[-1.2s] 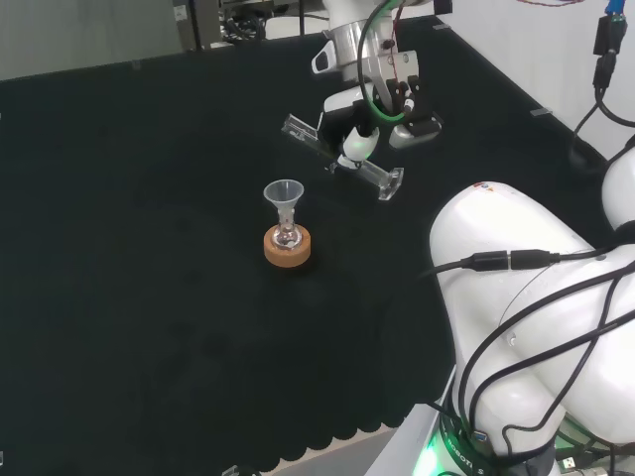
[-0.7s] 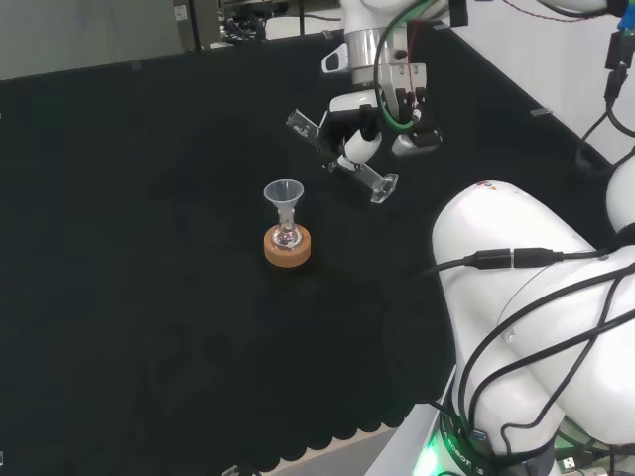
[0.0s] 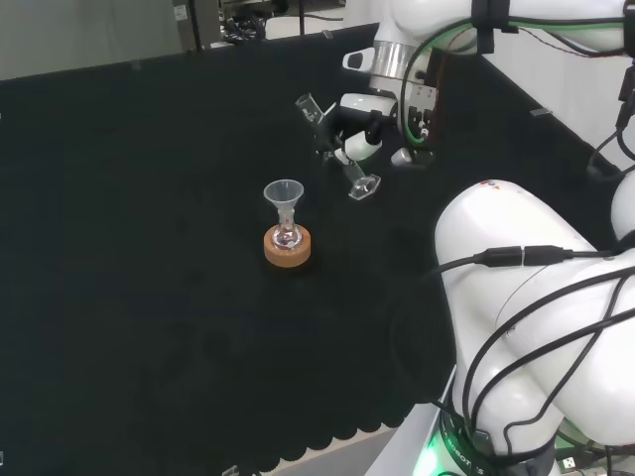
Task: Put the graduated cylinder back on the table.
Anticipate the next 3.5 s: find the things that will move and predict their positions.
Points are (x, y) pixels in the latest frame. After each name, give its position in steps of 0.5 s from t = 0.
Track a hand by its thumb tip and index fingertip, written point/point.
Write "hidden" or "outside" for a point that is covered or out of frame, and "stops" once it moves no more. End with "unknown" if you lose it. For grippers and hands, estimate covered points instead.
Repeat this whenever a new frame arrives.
clear graduated cylinder: (336, 148) (326, 138) (316, 137) (311, 138) (312, 141) (315, 141) (318, 138) (319, 138)
robot hand: (323, 159)/(317, 141) (312, 150)/(308, 131) (303, 147)/(300, 128) (298, 148)/(296, 128) (298, 151)/(297, 132) (303, 154)/(295, 132) (306, 153)/(299, 119) (311, 145)/(311, 99)

